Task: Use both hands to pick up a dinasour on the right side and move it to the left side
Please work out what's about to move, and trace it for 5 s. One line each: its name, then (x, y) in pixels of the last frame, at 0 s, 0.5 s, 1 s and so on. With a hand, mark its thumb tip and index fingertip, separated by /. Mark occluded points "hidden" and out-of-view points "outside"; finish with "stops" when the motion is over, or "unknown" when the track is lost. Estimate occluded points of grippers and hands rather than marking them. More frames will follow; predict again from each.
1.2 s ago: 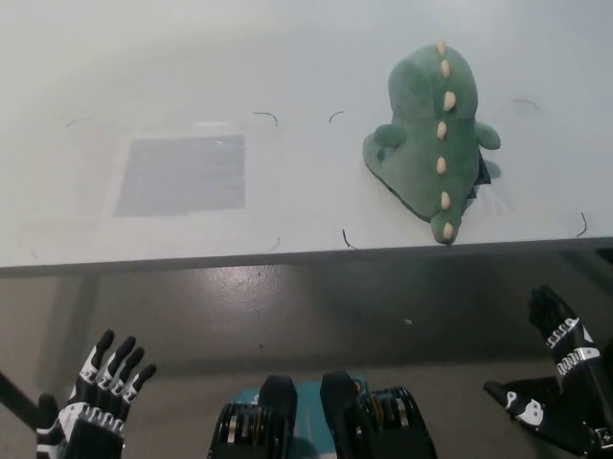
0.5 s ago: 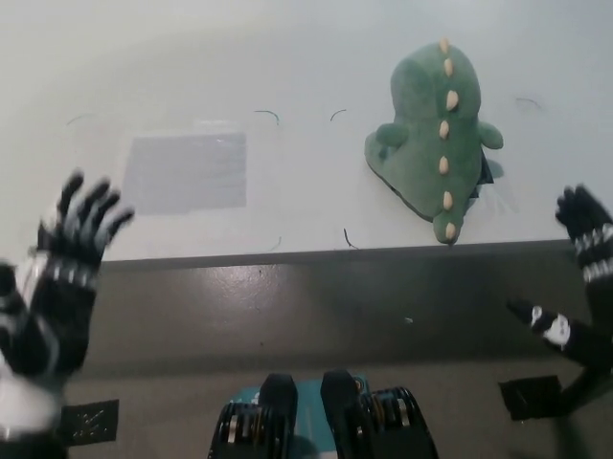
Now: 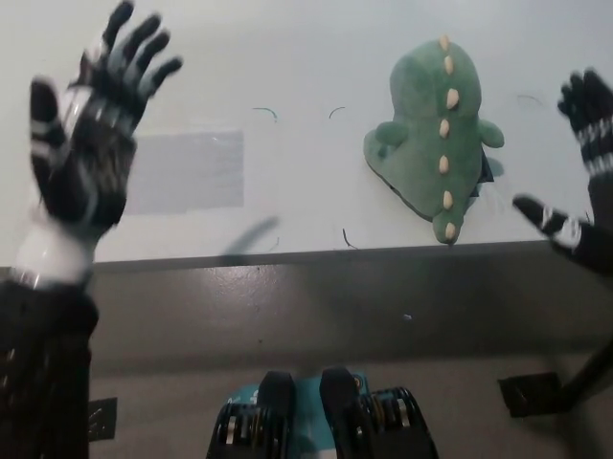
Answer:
green plush dinosaur: (433, 138) (435, 137) (437, 135) (436, 135) (436, 135) (436, 138) (438, 141) (443, 140) (422, 143) (384, 147) (330, 153)
left hand: (40, 82)/(126, 6) outside outside (284, 3)/(307, 16) (323, 33)/(328, 65) (359, 66)/(360, 101) (390, 75)/(392, 113) (400, 70)/(399, 108) (382, 83)/(381, 118) (340, 95)/(344, 125) (279, 108)/(289, 134)
right hand: (516, 201)/(590, 73) (471, 63)/(569, 0) (437, 31)/(518, 0) (424, 55)/(485, 2) (420, 76)/(479, 19) (422, 96)/(485, 46) (424, 105)/(492, 62) (422, 109)/(495, 61) (398, 119)/(470, 66) (357, 126)/(427, 72) (303, 149)/(370, 91)

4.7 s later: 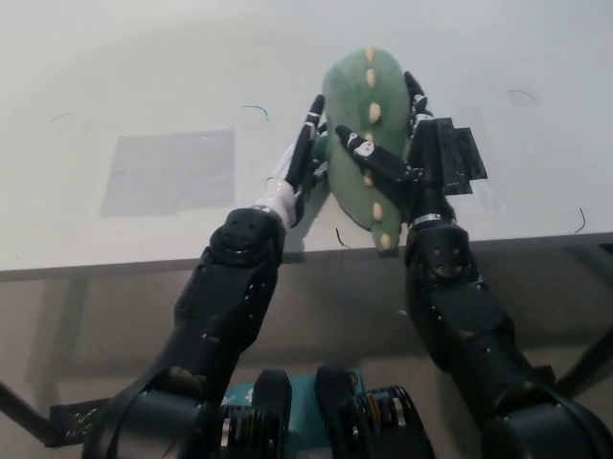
green plush dinosaur: (366, 148) (306, 156) (234, 179) (217, 184) (207, 176) (203, 171) (207, 167) (225, 164) stops
left hand: (320, 98)/(327, 126) (251, 115)/(263, 139) (178, 152)/(194, 169) (156, 158)/(177, 173) (148, 150)/(170, 168) (146, 141)/(166, 164) (128, 137)/(161, 149) (68, 142)/(106, 149) (45, 149)/(86, 147) (39, 206)/(83, 192) (43, 252)/(90, 229)
right hand: (339, 129)/(407, 75) (280, 162)/(346, 102) (210, 189)/(269, 119) (191, 193)/(249, 121) (182, 183)/(239, 114) (178, 176)/(235, 108) (186, 166)/(241, 106) (218, 139)/(270, 76) (237, 144)/(286, 80) (340, 174)/(392, 101) (434, 233)/(487, 154)

